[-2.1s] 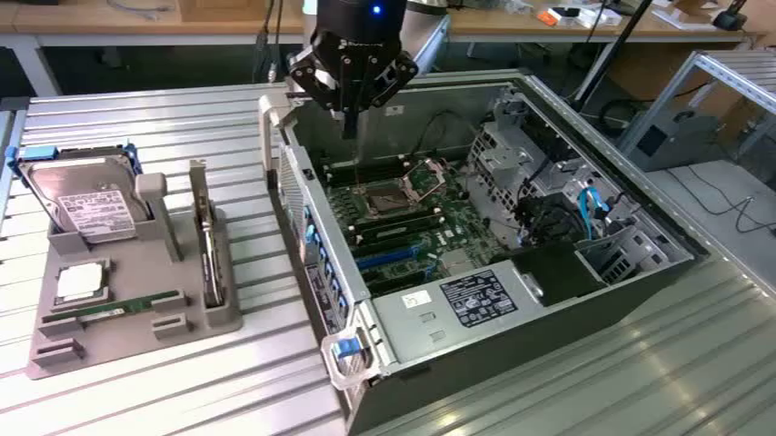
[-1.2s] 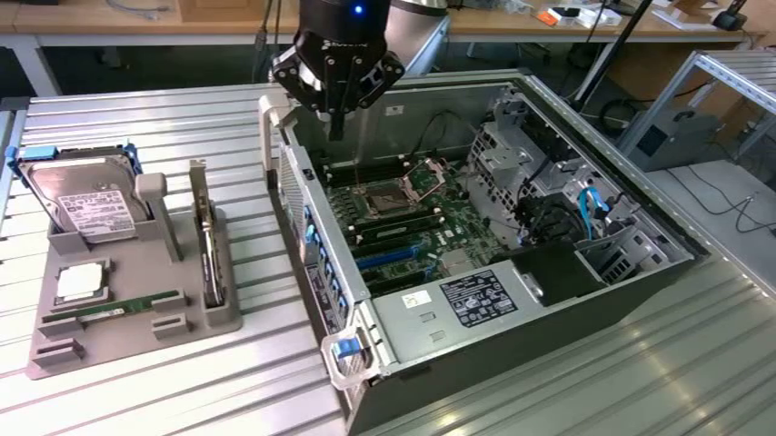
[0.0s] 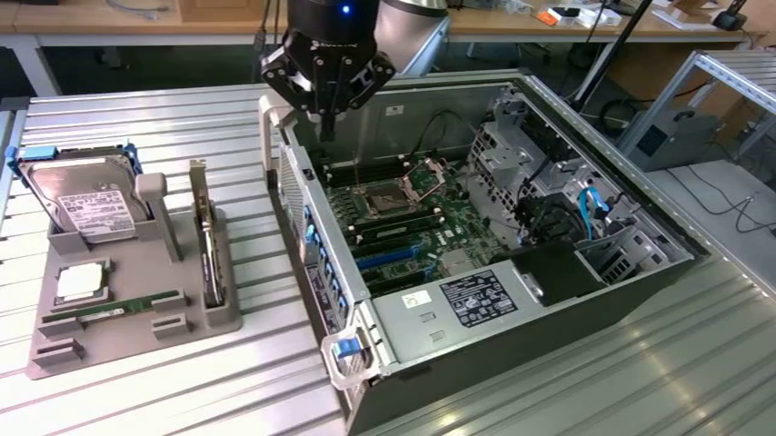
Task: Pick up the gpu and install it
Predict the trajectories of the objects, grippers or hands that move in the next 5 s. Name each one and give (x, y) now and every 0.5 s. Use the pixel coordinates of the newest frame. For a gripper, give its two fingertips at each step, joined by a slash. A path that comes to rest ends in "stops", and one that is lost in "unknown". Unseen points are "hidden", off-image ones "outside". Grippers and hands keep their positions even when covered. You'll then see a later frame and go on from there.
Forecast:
gripper: (324, 135)/(324, 135) (321, 136)/(321, 136) (318, 136)/(318, 136) (315, 136)/(315, 137) (312, 137)/(311, 137) (306, 138)/(306, 138) (301, 138)/(301, 138) (297, 139)/(297, 139) (293, 139)/(293, 139) (290, 139)/(289, 139) (286, 140)/(286, 140)

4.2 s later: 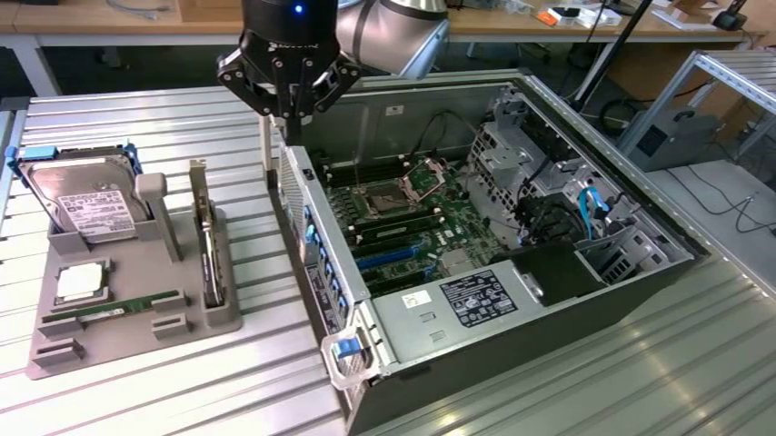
gripper: (292, 139)/(291, 139) (288, 140)/(288, 140) (285, 140)/(285, 140) (281, 141)/(280, 141) (278, 141)/(277, 141) (272, 141)/(271, 141) (268, 142)/(268, 142) (265, 142)/(265, 142) (263, 142)/(263, 143) (261, 143)/(260, 143) (256, 143)/(256, 143)

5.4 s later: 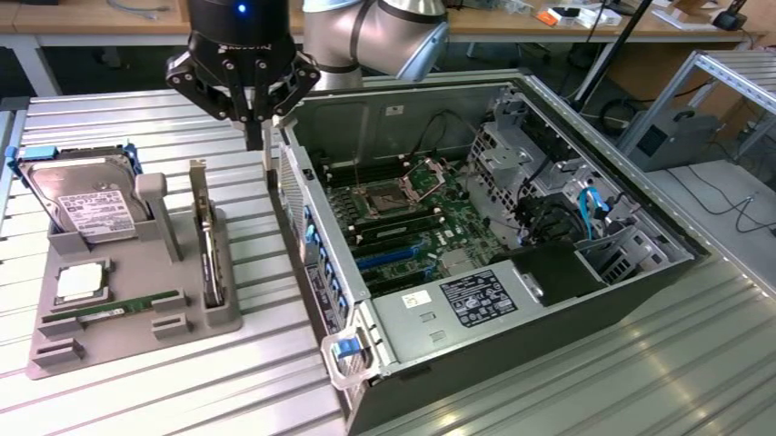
gripper: (254, 144)/(254, 144) (252, 144)/(251, 144) (249, 144)/(248, 144) (246, 145)/(245, 145) (242, 145)/(241, 145) (237, 146)/(236, 146) (230, 146)/(229, 146) (221, 147)/(221, 147) (214, 148)/(214, 148) (206, 149)/(205, 149) (206, 149)/(205, 149)

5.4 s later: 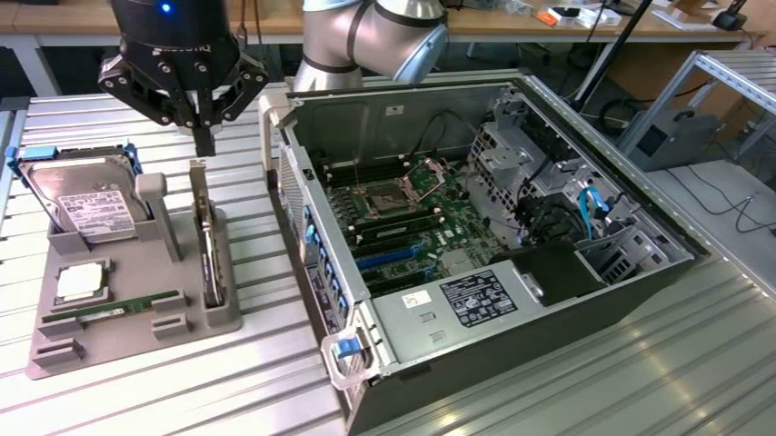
gripper: (206, 149)/(205, 149) (209, 149)/(202, 150) (226, 147)/(184, 150) (226, 148)/(184, 152) (226, 151)/(183, 154) (226, 152)/(184, 156) (225, 154)/(184, 158) stops

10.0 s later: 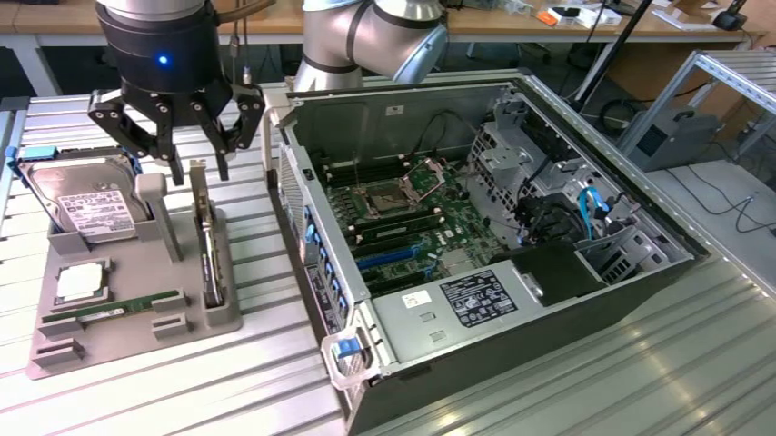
gripper: (221, 174)/(181, 178) (221, 176)/(181, 180) (221, 177)/(181, 181) (222, 179)/(182, 183) (222, 180)/(182, 184) (222, 182)/(182, 186) (222, 184)/(183, 188) (222, 185)/(183, 189) stops

